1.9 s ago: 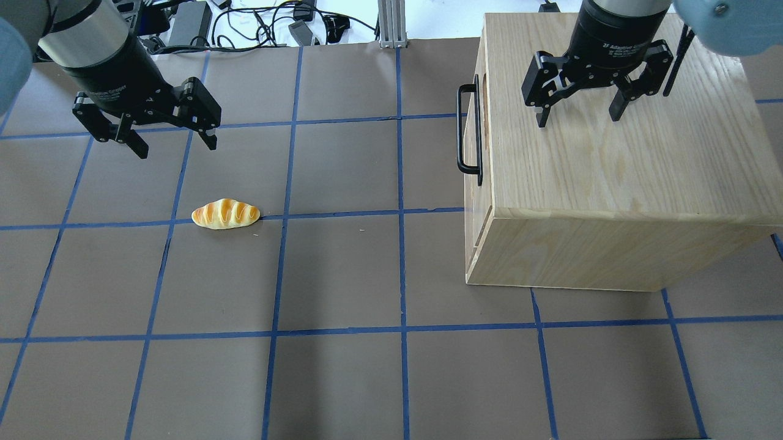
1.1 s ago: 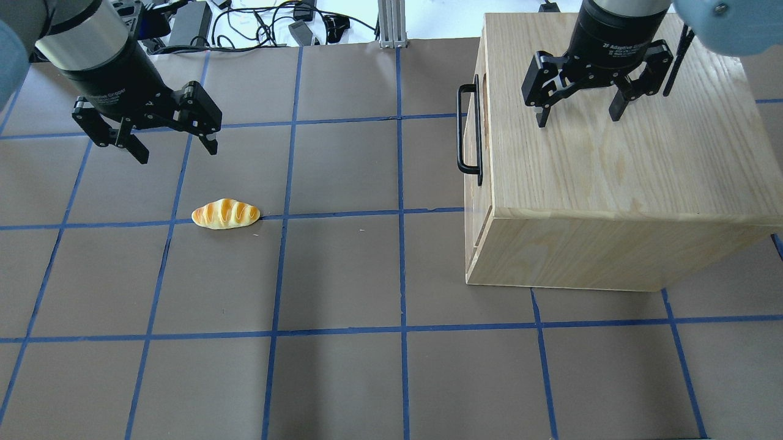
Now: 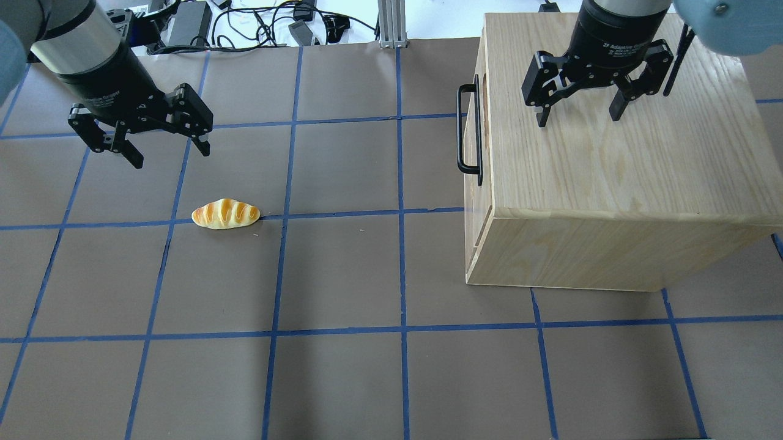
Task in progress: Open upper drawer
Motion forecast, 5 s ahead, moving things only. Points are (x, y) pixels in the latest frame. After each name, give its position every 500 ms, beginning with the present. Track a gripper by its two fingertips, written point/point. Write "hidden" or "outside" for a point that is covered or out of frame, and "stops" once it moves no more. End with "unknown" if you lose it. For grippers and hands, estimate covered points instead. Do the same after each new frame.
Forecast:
wooden upper drawer with black handle: (590, 138) (590, 138) (590, 138) (590, 138) (590, 138) (590, 138) (590, 138) (585, 138) (580, 138) (575, 138) (573, 138)
robot's left gripper: (145, 163)/(207, 151) (206, 142)/(265, 129) (292, 135)/(346, 114) (355, 133)/(407, 109) (392, 140)/(442, 117) (412, 147)/(462, 123) (418, 152)/(467, 129) (418, 152)/(466, 130) (406, 145)/(455, 127) (398, 140)/(447, 123) (394, 131)/(444, 114)

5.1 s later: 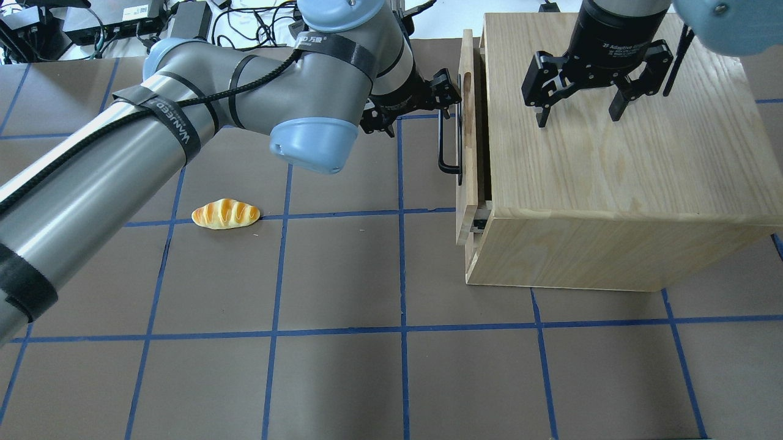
wooden upper drawer with black handle: (573, 138) (570, 138) (565, 138) (559, 137) (553, 137) (548, 137) (541, 137) (534, 136) (527, 136) (520, 135) (514, 135)
robot's left gripper: (394, 131)/(443, 114) (393, 132)/(442, 116) (388, 131)/(437, 115) (384, 128)/(433, 113) (376, 125)/(425, 111) (371, 124)/(420, 110) (365, 123)/(414, 110) (356, 121)/(405, 109) (350, 118)/(399, 107) (346, 117)/(395, 108) (341, 114)/(390, 106)

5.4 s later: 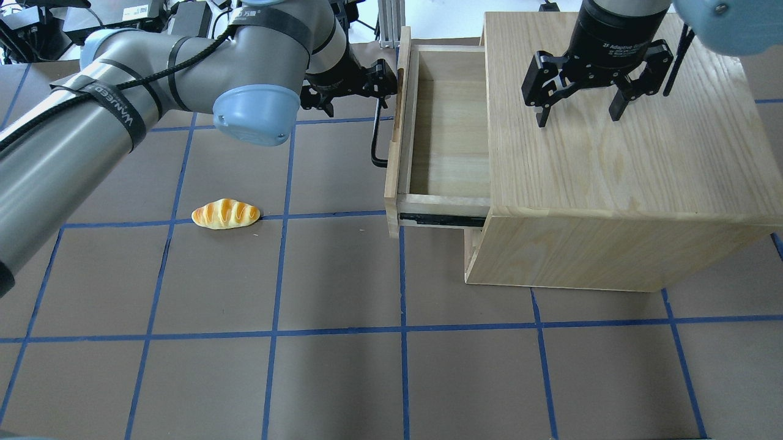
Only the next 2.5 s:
robot's left gripper: (333, 111)/(382, 103) (322, 109)/(370, 102) (317, 110)/(367, 102) (305, 109)/(357, 98) (222, 88)/(279, 73) (162, 110)/(224, 99)

